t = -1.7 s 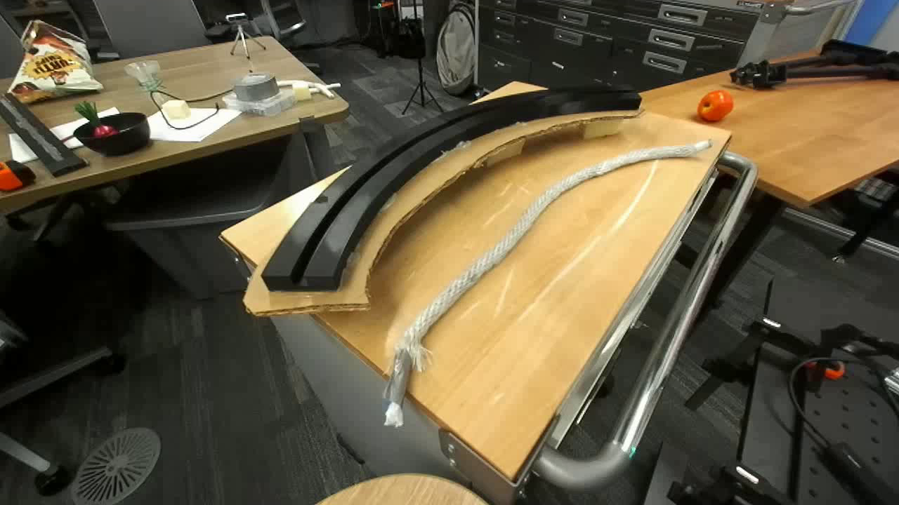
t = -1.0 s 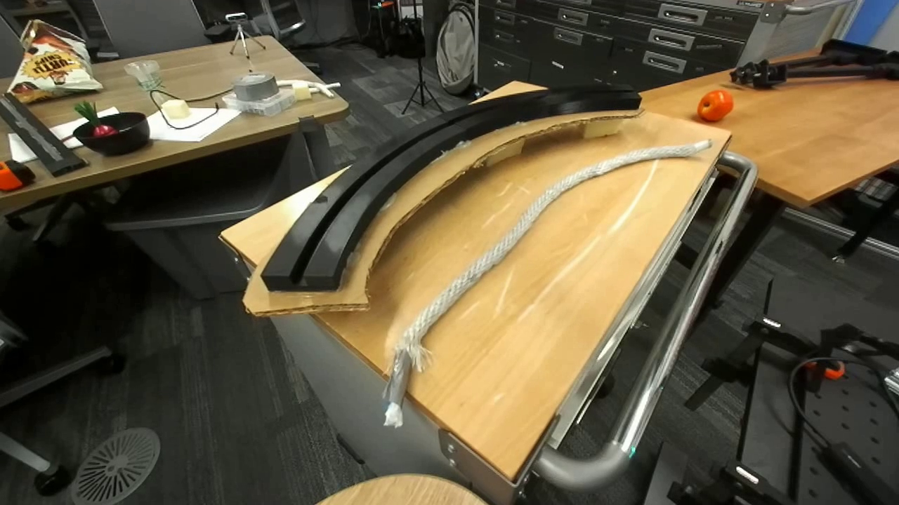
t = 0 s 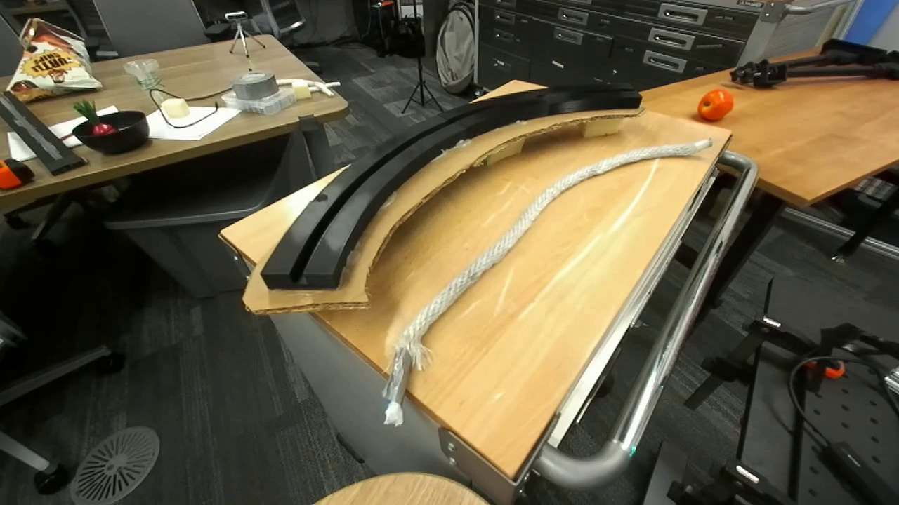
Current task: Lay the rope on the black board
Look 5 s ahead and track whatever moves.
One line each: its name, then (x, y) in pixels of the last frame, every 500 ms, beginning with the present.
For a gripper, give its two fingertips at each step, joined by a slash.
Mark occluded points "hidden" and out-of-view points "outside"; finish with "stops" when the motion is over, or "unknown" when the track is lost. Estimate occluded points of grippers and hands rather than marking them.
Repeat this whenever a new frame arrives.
gripper: outside outside outside/(529, 17) (447, 38)/(534, 65) (376, 164)/(463, 185) (380, 190)/(465, 209) (378, 270)/(467, 287) (394, 310)/(482, 327) (402, 325)/(485, 344) (419, 336)/(462, 347) (417, 324)/(425, 327)

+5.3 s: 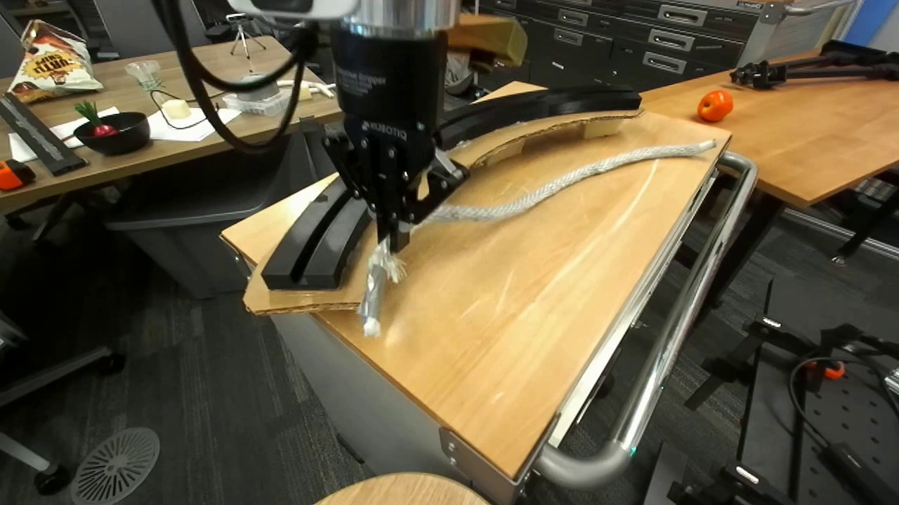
white braided rope: (508, 209) (489, 163) (482, 163) (477, 167) stops
gripper: (390, 247)/(399, 250) (363, 106)/(372, 109) (334, 151)/(341, 153) (323, 166)/(330, 167) (329, 176)/(335, 176) (333, 208)/(340, 208) (331, 213)/(338, 213) (305, 194)/(325, 197) (213, 42)/(245, 61) (240, 70)/(249, 99) (258, 68)/(271, 101)

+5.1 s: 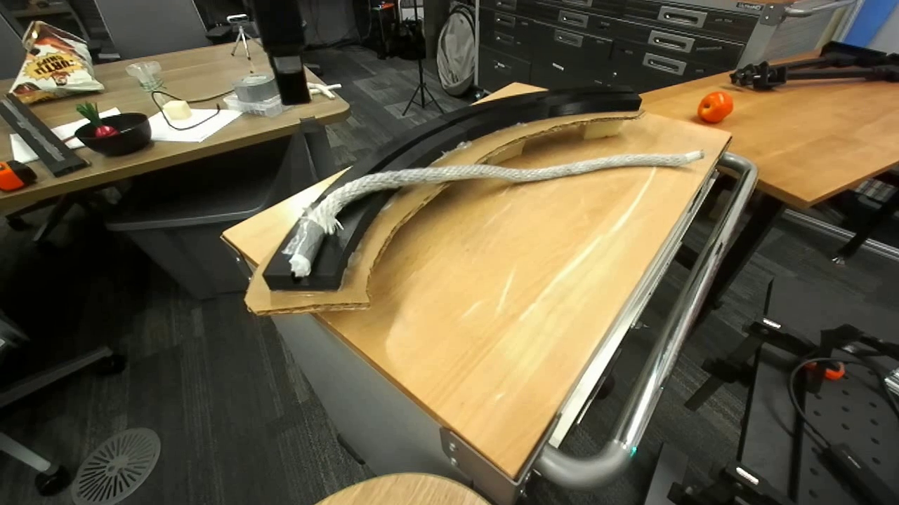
gripper: (286, 65)/(300, 100) (396, 65)/(417, 95) (437, 90)/(467, 119) (438, 92)/(468, 121) (508, 99)/(530, 121) (602, 139)/(623, 158) (615, 146)/(633, 167) (610, 141)/(625, 168) (602, 160)/(613, 183) (602, 166)/(605, 174) (591, 156)/(593, 159)

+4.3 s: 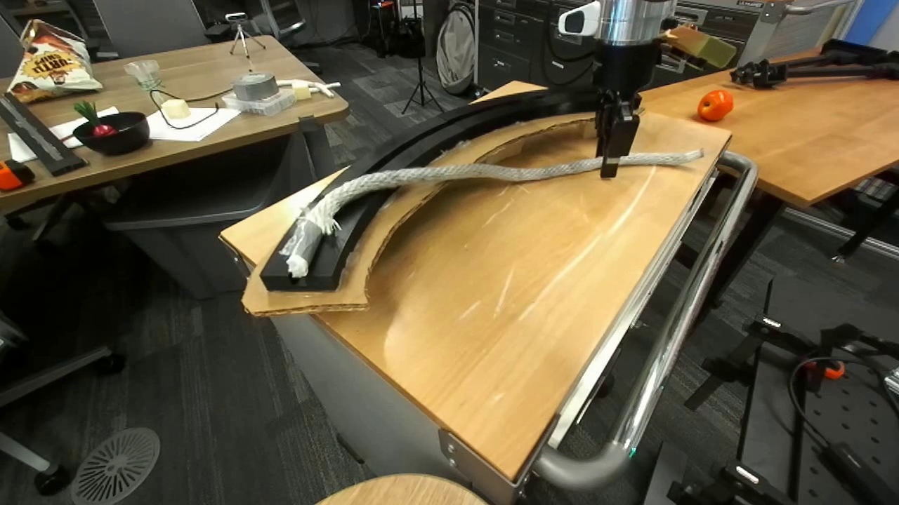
white braided rope: (475, 171) (478, 169) (482, 167) (483, 164) (453, 136) (435, 126) (418, 120) (419, 122) (428, 129) (452, 132) (446, 142)
gripper: (601, 164)/(608, 179) (600, 167)/(602, 171) (569, 124)/(570, 127) (537, 52)/(538, 56) outside outside outside (467, 9)/(467, 12) (506, 41)/(506, 44) (568, 31)/(570, 32) (528, 55)/(530, 56)

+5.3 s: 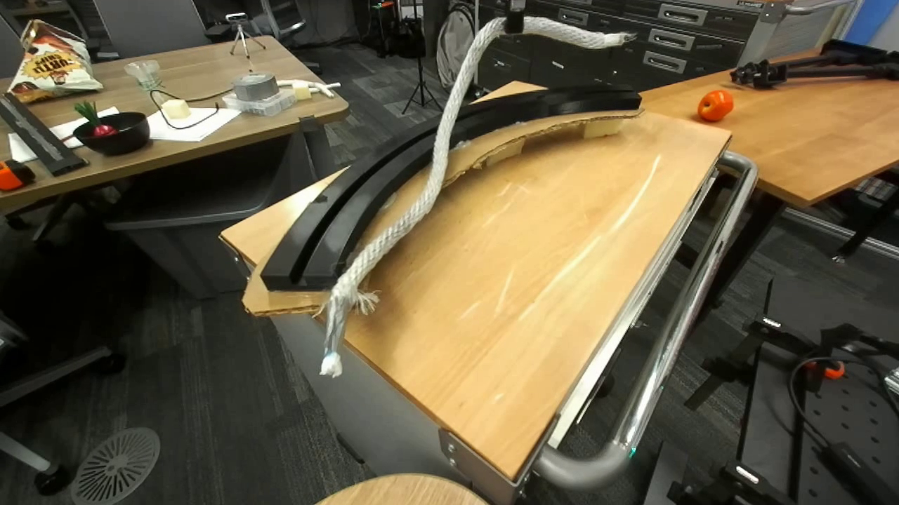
white braided rope: (441, 149) (443, 156) (449, 159) (457, 159) (461, 163) (465, 165) stops
gripper: (513, 34)/(515, 35) (511, 69)/(513, 71) (521, 87)/(522, 89) (532, 95)/(534, 97) (536, 97)/(537, 99) (550, 94)/(552, 96) (550, 94)/(553, 96) (548, 89)/(550, 91) (548, 88)/(550, 90) (546, 97)/(547, 98) (549, 97)/(551, 99)

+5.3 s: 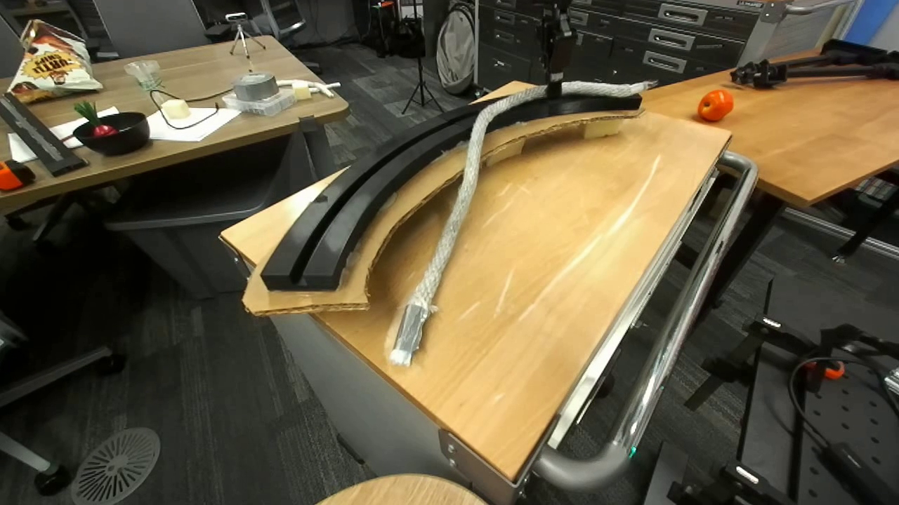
gripper: (553, 97)/(555, 98) (554, 94)/(558, 97) (514, 41)/(532, 45) (532, 13)/(564, 12) (534, 14)/(591, 20) (535, 29)/(605, 35) (526, 26)/(601, 29) (519, 22)/(595, 25) (459, 45)/(536, 62) (478, 123)/(550, 146) (417, 129)/(491, 160)

